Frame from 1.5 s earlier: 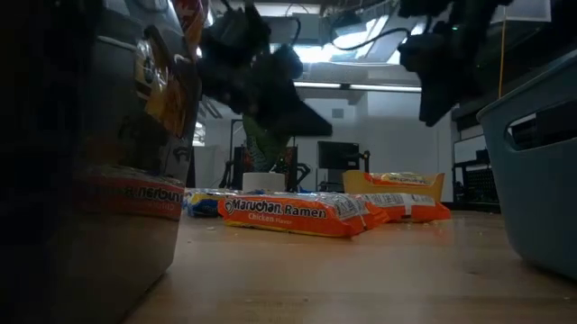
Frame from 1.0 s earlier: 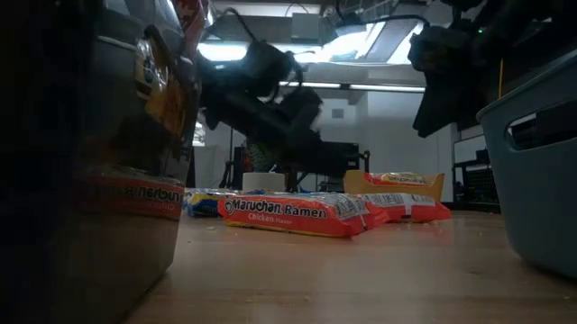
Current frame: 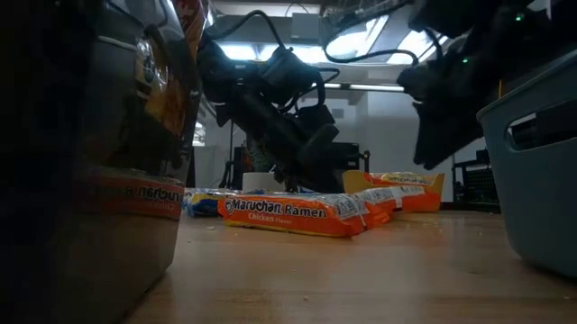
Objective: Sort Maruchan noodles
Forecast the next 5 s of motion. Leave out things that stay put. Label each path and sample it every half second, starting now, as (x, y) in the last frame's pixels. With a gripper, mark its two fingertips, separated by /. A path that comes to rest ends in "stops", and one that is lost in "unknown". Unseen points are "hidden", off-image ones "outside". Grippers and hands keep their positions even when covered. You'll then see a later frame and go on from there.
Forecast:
orange ramen packet: (388, 202) (386, 202) (385, 201) (383, 199) (379, 193) (375, 187) (371, 175) (367, 144) (381, 106) (395, 132) (396, 148)
robot's left gripper: (334, 213)/(334, 213) (333, 224)/(333, 224) (330, 226)/(330, 226) (329, 227)/(329, 227) (329, 227)/(329, 227) (328, 227)/(328, 227) (321, 230)/(321, 230) (295, 184)/(295, 184) (289, 130)/(289, 130) stops
robot's right gripper: (416, 164)/(425, 168) (392, 158)/(415, 168) (390, 167)/(419, 176) (370, 189)/(400, 202) (361, 195)/(387, 210) (355, 187)/(379, 203) (350, 181)/(359, 189) (349, 148)/(356, 156) (373, 94)/(375, 88) (387, 138)/(386, 131) (395, 154)/(393, 149)

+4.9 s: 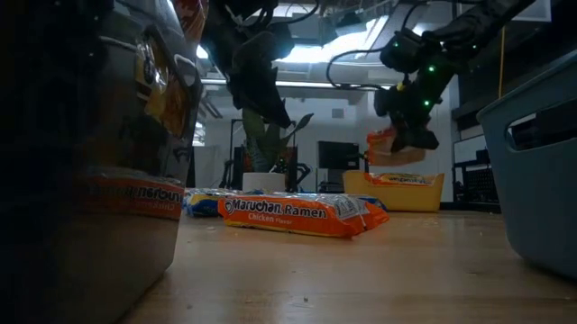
orange ramen packet: (396, 147) (397, 151) (398, 156) (402, 158) (408, 159) (411, 160) (406, 160) (399, 169) (399, 169) (401, 169) (407, 170)
robot's right gripper: (392, 151)/(389, 146) (395, 163)/(393, 156) (397, 165)/(394, 158) (396, 167)/(393, 157) (391, 159)/(387, 147) (408, 167)/(402, 157) (401, 165)/(396, 155) (395, 149)/(393, 141) (419, 156)/(419, 156) (423, 170)/(423, 170) (422, 171)/(422, 170)

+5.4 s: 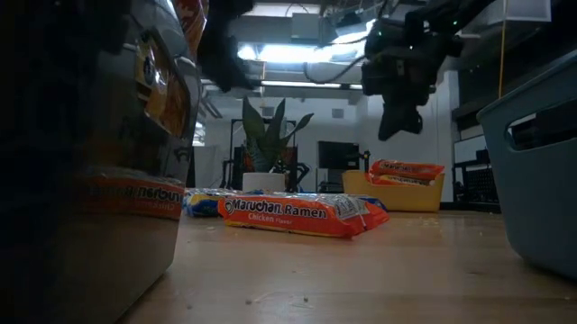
orange ramen packet: (301, 214) (308, 214) (316, 214) (318, 214) (319, 208) (312, 185) (298, 169) (299, 172) stops
robot's left gripper: (254, 98)/(254, 98) (233, 175)/(233, 175) (244, 207)/(244, 207) (258, 182)/(258, 182) (270, 212)/(270, 212) (246, 238)/(246, 238) stops
robot's right gripper: (380, 137)/(380, 138) (359, 129)/(360, 130) (356, 144)/(360, 146) (345, 163)/(353, 165) (343, 162)/(352, 165) (348, 165)/(360, 171) (318, 141)/(341, 160) (291, 113)/(316, 145) (298, 140)/(328, 171) (291, 81)/(299, 111) (309, 121)/(293, 113)

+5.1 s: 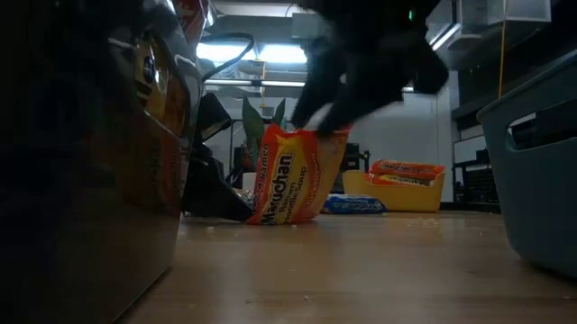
orange ramen packet: (298, 175) (297, 175) (302, 176) (317, 148) (320, 108) (340, 114) (355, 123) (359, 143) (361, 157) (363, 162) (361, 167)
robot's left gripper: (247, 240)/(247, 240) (247, 240)/(247, 240) (247, 239)/(247, 239) (242, 147)/(242, 147) (220, 79)/(220, 79) (218, 80)/(218, 80) (218, 79)/(218, 79) stops
robot's right gripper: (314, 134)/(295, 122) (314, 155)/(298, 142) (319, 160)/(311, 155) (321, 121)/(320, 120) (321, 84)/(321, 85) (352, 84)/(353, 85) (354, 112)/(355, 112) (361, 126)/(362, 126) (367, 145)/(369, 145) (365, 147)/(366, 147) (360, 149)/(361, 149)

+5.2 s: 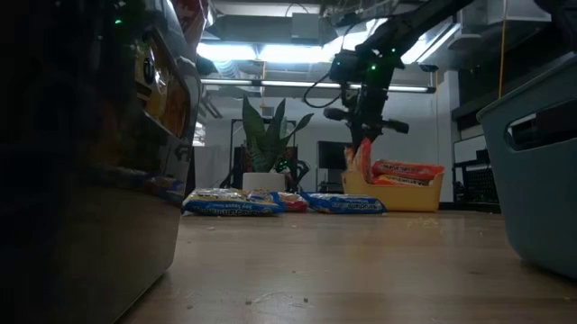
blue ramen packet: (234, 202) (234, 202) (234, 202) (234, 202) (236, 202) (240, 201) (243, 199) (237, 194) (221, 184) (206, 174) (206, 174)
robot's left gripper: (213, 80)/(213, 80) (212, 88)/(212, 88) (200, 124)/(200, 124) (194, 157)/(194, 157) (209, 174)/(209, 174) (208, 204)/(208, 204) (204, 213)/(204, 213) (190, 229)/(190, 229) (189, 230)/(189, 230) (205, 219)/(205, 219) (206, 219)/(206, 219)
robot's right gripper: (356, 158)/(357, 158) (348, 154)/(360, 156) (330, 107)/(342, 113) (304, 93)/(313, 98) (290, 126)/(304, 133) (283, 150)/(300, 160) (279, 157)/(297, 170) (278, 166)/(296, 178) (242, 129)/(260, 148) (229, 102)/(250, 113) (213, 117)/(236, 128)

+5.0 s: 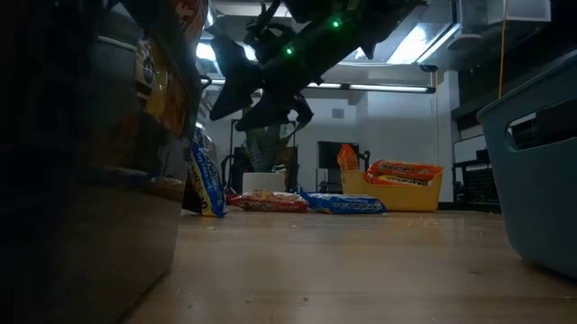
blue ramen packet: (206, 174) (216, 172) (219, 171) (222, 174) (224, 176) (228, 180) (233, 185) (258, 155) (288, 116) hidden hidden
robot's left gripper: (206, 219)/(206, 219) (215, 214)/(215, 214) (220, 219)/(220, 219) (225, 216)/(225, 216) (226, 215)/(226, 215) (225, 216)/(225, 216) (223, 219)/(223, 219) (220, 221)/(220, 221) (228, 177)/(228, 177) stops
robot's right gripper: (213, 118)/(236, 128) (209, 122)/(232, 132) (209, 124)/(232, 131) (213, 144)/(236, 145) (212, 148)/(236, 149) (211, 159)/(235, 155) (224, 175)/(229, 176) (233, 146)/(233, 146) (276, 92)/(276, 92) outside outside

